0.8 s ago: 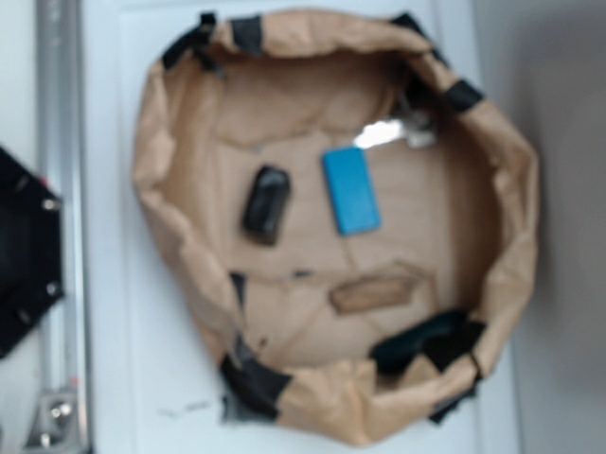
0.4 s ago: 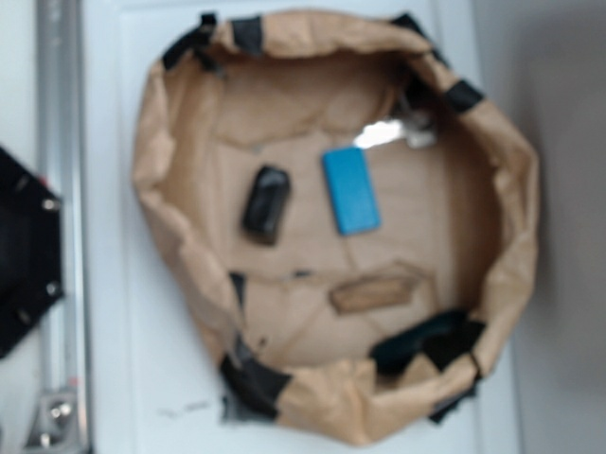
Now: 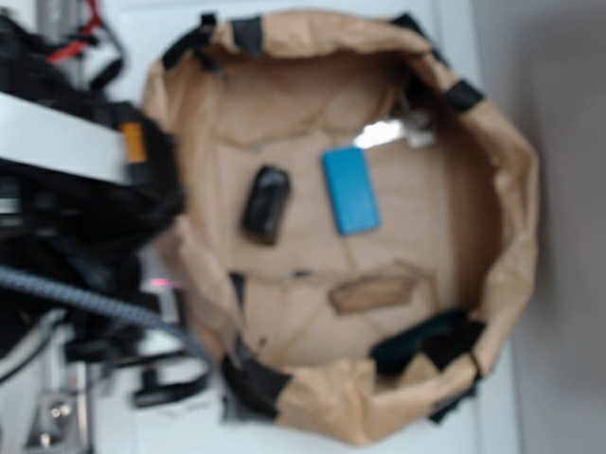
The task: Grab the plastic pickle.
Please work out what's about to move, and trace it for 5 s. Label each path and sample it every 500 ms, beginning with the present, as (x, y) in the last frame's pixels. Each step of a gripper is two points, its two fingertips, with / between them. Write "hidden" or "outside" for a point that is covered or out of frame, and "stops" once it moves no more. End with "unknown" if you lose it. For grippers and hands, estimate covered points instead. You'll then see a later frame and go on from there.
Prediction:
dark green plastic pickle: (419, 340) (419, 340) (419, 340) (419, 340) (419, 340) (419, 340) (415, 340) hidden hidden hidden (380, 332)
brown wood piece: (372, 294) (372, 294) (372, 294) (372, 294) (372, 294) (372, 294) (369, 294) (368, 297) (358, 302) (356, 296) (353, 290)
black robot gripper: (104, 147)/(99, 241) (284, 152)/(279, 237) (310, 155)/(303, 240) (341, 168)/(333, 253) (375, 188)/(368, 273) (402, 209)/(393, 292) (402, 239)/(382, 312) (402, 261)/(376, 328) (407, 279)/(381, 342) (401, 272)/(379, 339) (395, 265)/(378, 336)

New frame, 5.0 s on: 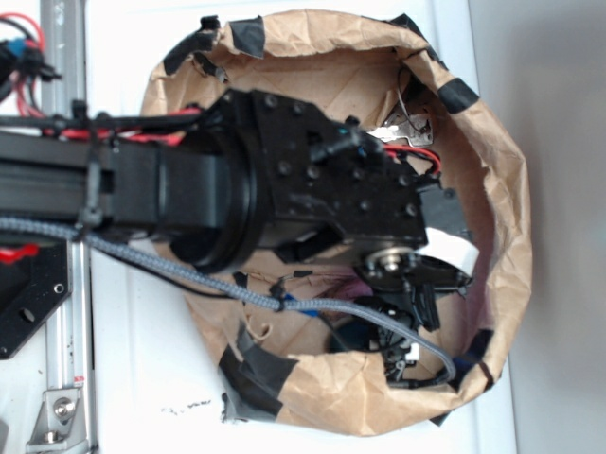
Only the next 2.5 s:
dark green plastic pickle: (380, 332) (374, 336) (372, 340) (366, 332) (359, 309) (372, 221)
brown wood piece: (353, 290) (350, 304) (347, 304) (329, 293) hidden (312, 286)
black robot gripper: (395, 265)/(378, 336) (396, 290)/(381, 356) (400, 298)/(381, 361) (386, 304)/(373, 354) (381, 285)/(373, 333) (403, 193)/(397, 250)

